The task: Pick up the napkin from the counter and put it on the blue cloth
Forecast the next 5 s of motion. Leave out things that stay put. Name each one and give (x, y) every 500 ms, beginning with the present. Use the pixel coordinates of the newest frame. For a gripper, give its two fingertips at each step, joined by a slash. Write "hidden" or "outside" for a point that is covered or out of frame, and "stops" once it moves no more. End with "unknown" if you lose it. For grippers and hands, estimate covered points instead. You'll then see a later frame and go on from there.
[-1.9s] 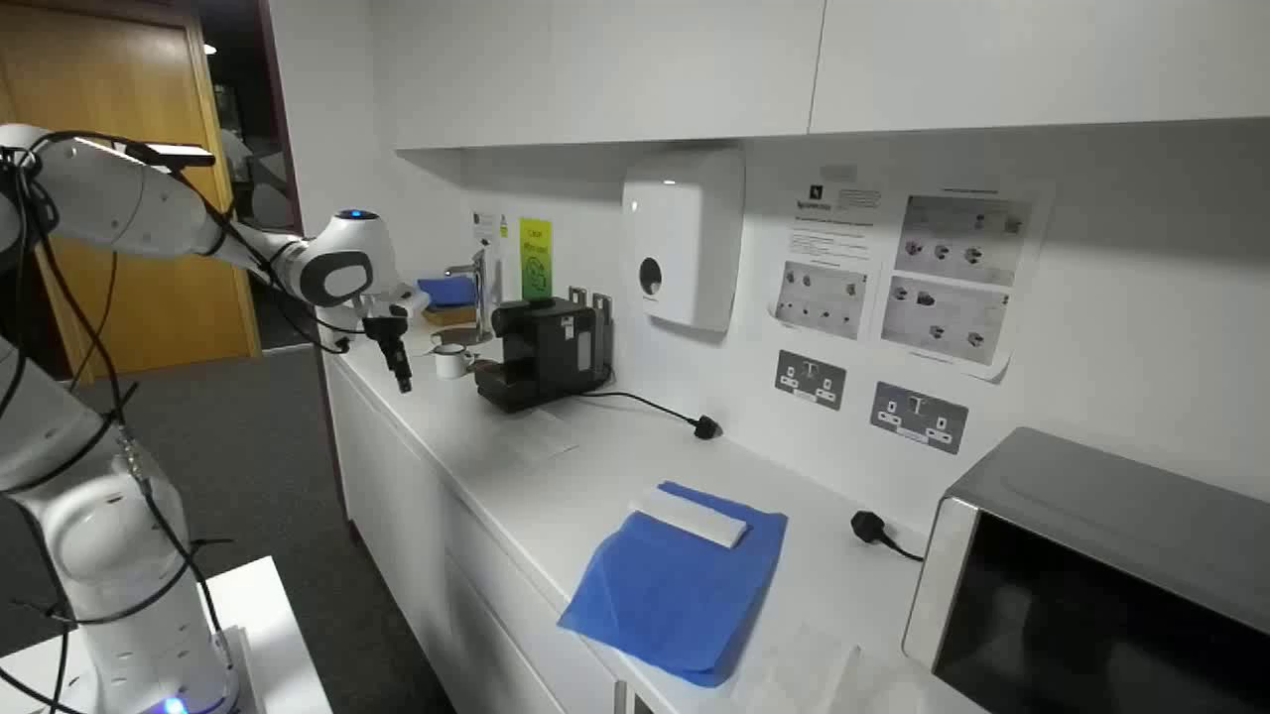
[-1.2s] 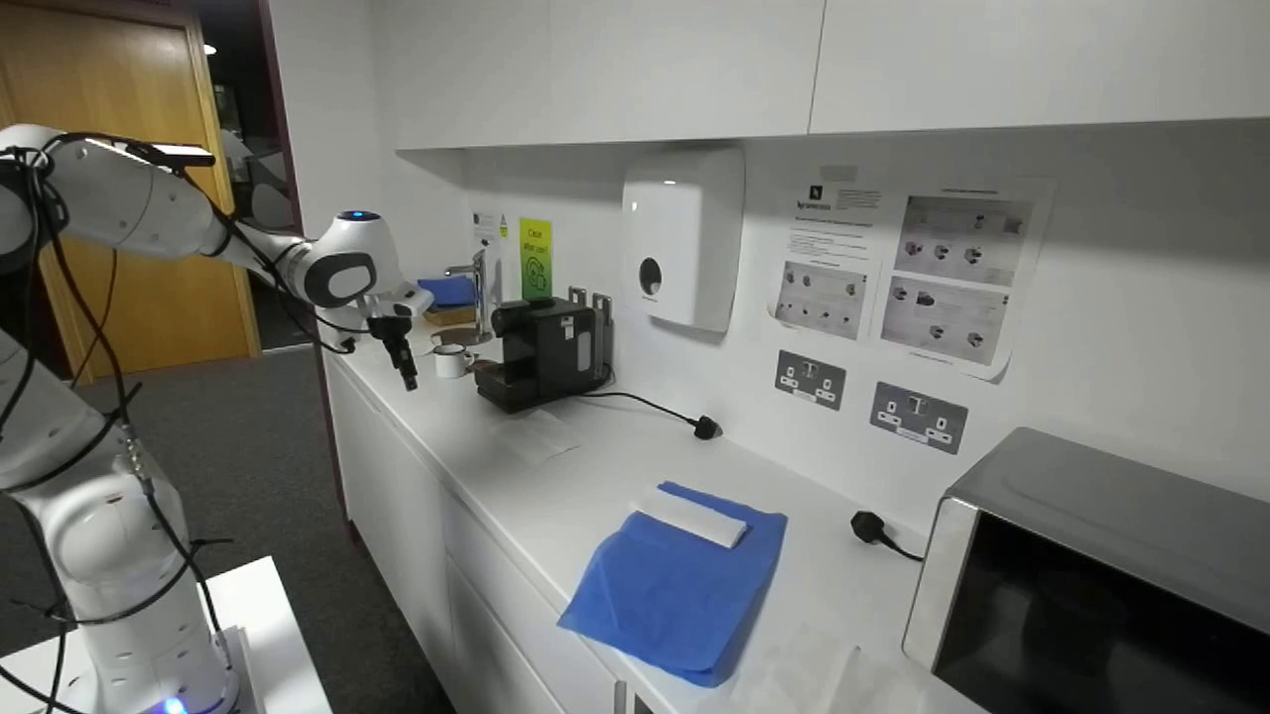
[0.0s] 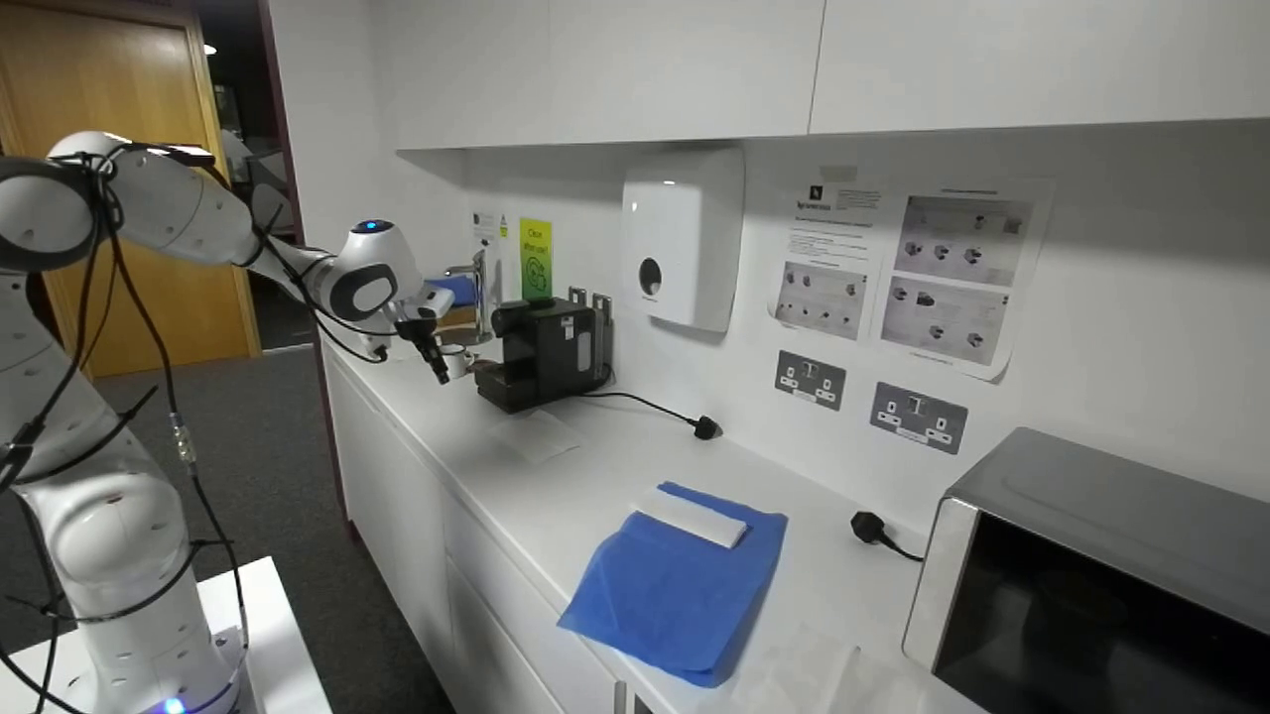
gripper: (445, 381)/(431, 360) (469, 391)/(454, 371) (488, 387)/(471, 370) (503, 393)/(487, 376) (510, 392)/(494, 375) (505, 392)/(489, 376) (489, 390)/(474, 374) (492, 392)/(477, 377) (493, 403)/(479, 390) (494, 414)/(475, 402) (503, 419)/(481, 407)

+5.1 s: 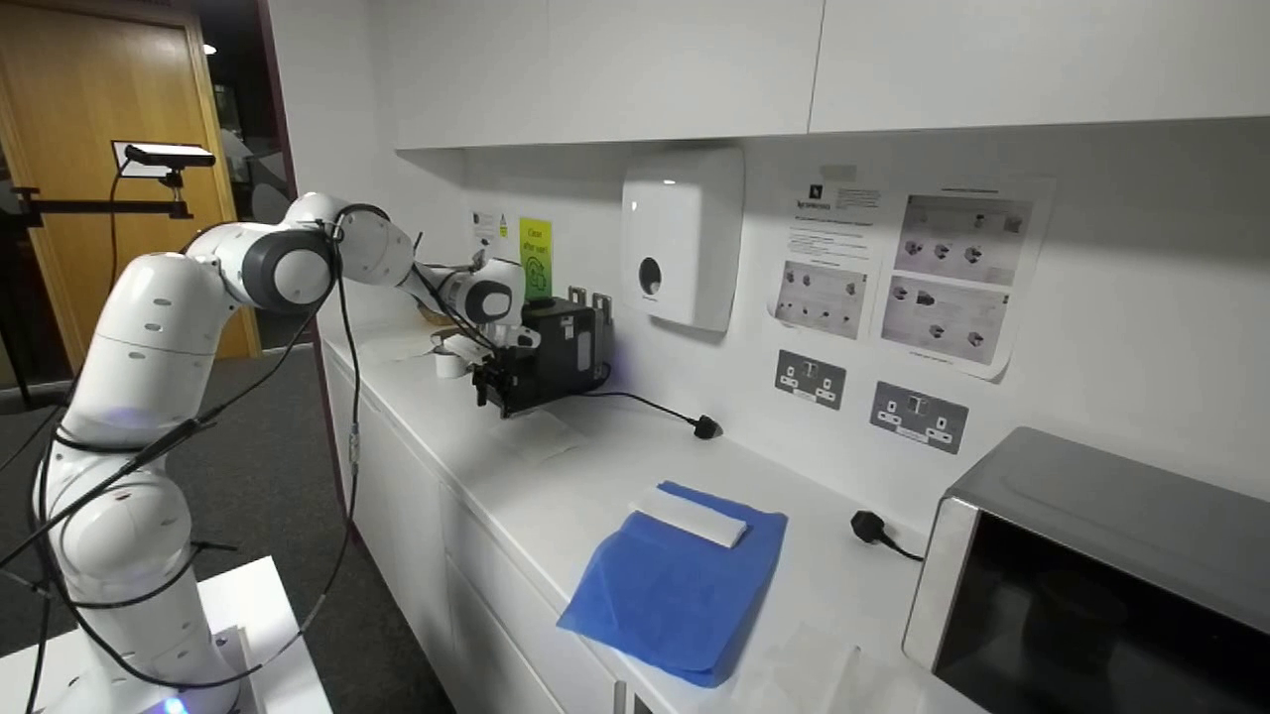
gripper: (504, 419)/(482, 407) (515, 416)/(495, 403) (518, 420)/(498, 407) (516, 423)/(497, 410) (515, 427)/(495, 414) (513, 434)/(495, 421) (507, 433)/(501, 428) (506, 428)/(506, 428) (512, 403)/(512, 402) (506, 401)/(506, 401) (491, 408)/(491, 408)

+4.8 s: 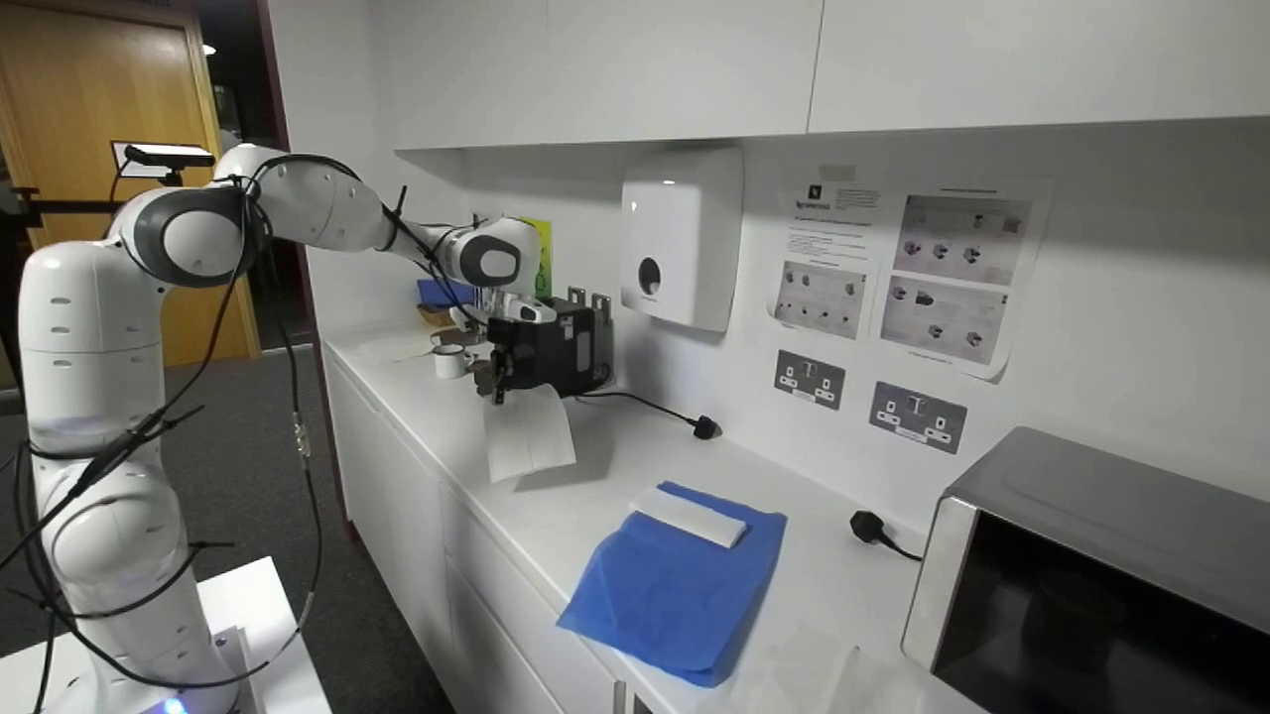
white paper napkin: (528, 432) (531, 440) (535, 448) (546, 456) (577, 465) (604, 479) (629, 480) (635, 478) (640, 476) (646, 475) (660, 472)
gripper: (499, 406)/(499, 405) (486, 407)/(486, 406) (488, 410)/(488, 410) (506, 431)/(506, 431) (534, 441)/(533, 441) (555, 455)/(555, 455) (580, 456)/(580, 456) (587, 454)/(587, 454) (587, 454)/(587, 454) (593, 453)/(593, 454) (610, 448)/(609, 448)

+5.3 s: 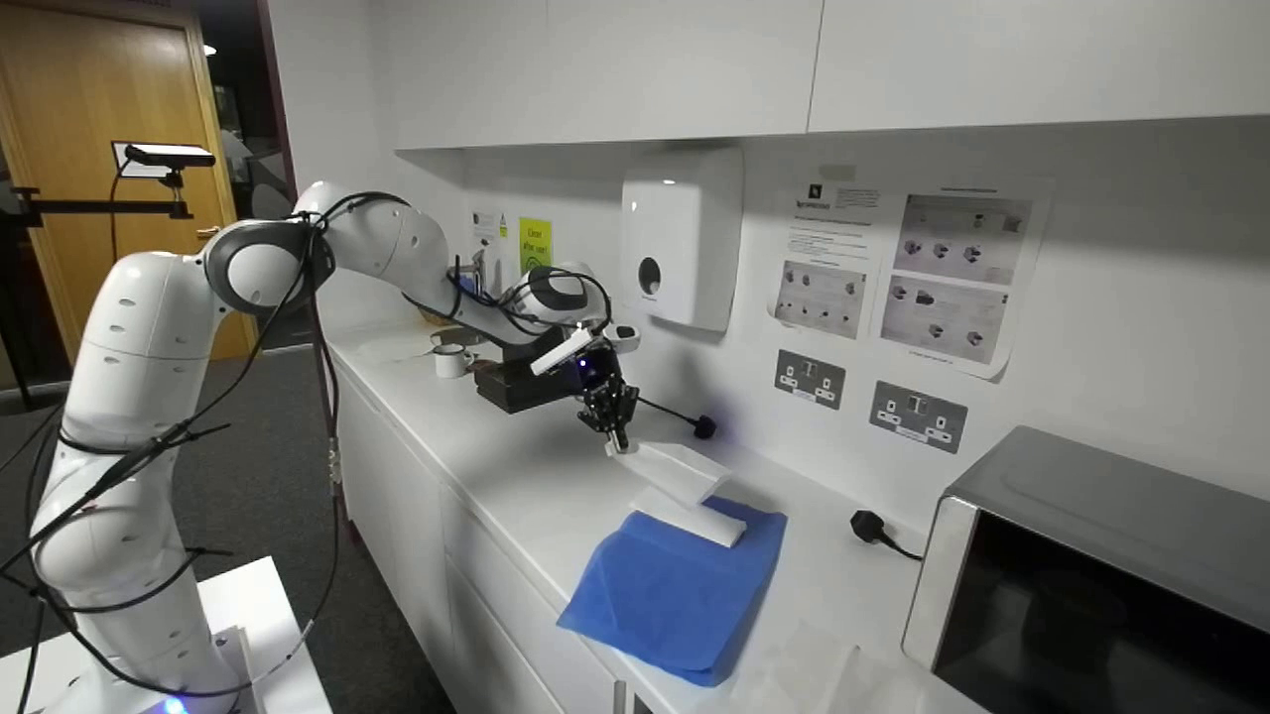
white paper napkin: (671, 470) (691, 491) (701, 506) (704, 504) (706, 508) stops
gripper: (622, 451)/(622, 452) (644, 470)/(644, 470) (654, 482)/(654, 482) (659, 478)/(658, 478) (661, 483)/(661, 483) (664, 490)/(663, 490) stops

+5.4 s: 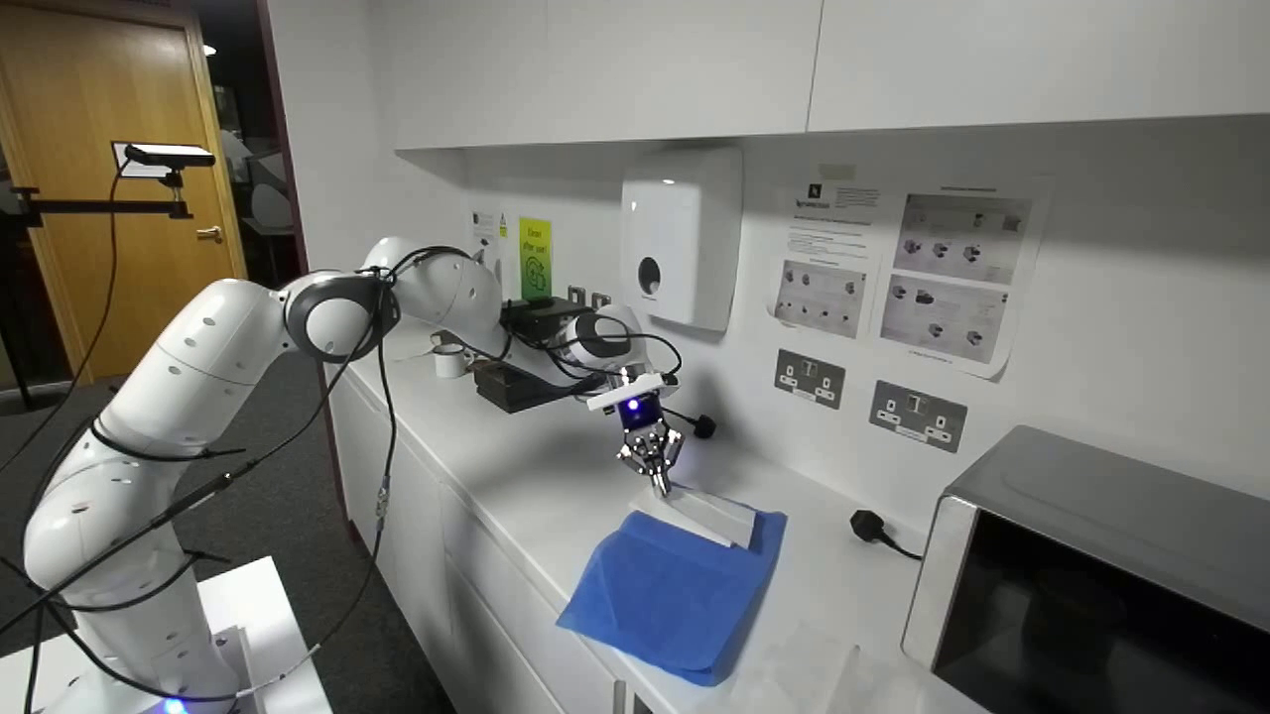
gripper: (665, 495)/(665, 495) (665, 499)/(663, 499) (678, 495)/(648, 504) (683, 490)/(636, 503) (667, 508)/(621, 511) (659, 520)/(615, 515) (657, 527)/(615, 518) (649, 515)/(612, 502) (637, 515)/(609, 496) (633, 532)/(614, 507) (631, 542)/(620, 513)

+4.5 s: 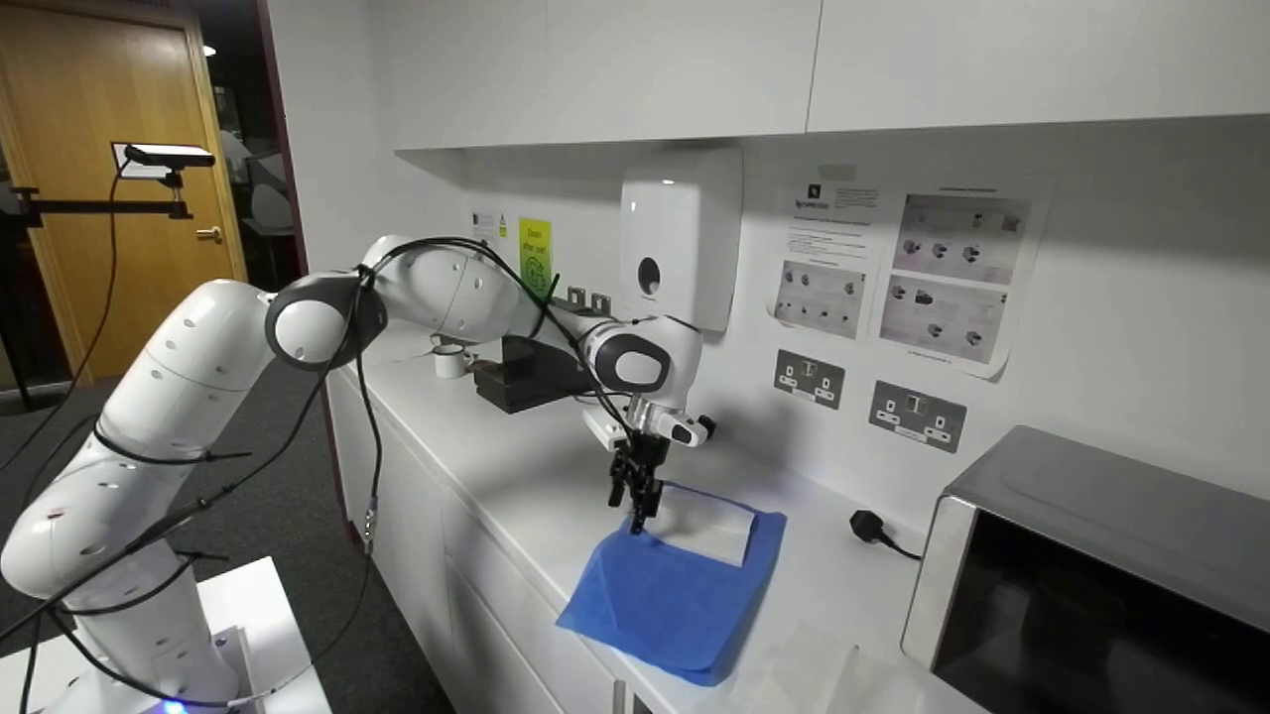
gripper: (633, 534)/(614, 508) (631, 542)/(621, 513) (642, 534)/(643, 504) (641, 541)/(655, 515) (639, 540)/(653, 514) (639, 541)/(653, 515) (645, 546)/(662, 517) (662, 553)/(682, 516) (662, 552)/(680, 512) (661, 544)/(676, 502) (658, 545)/(671, 501)

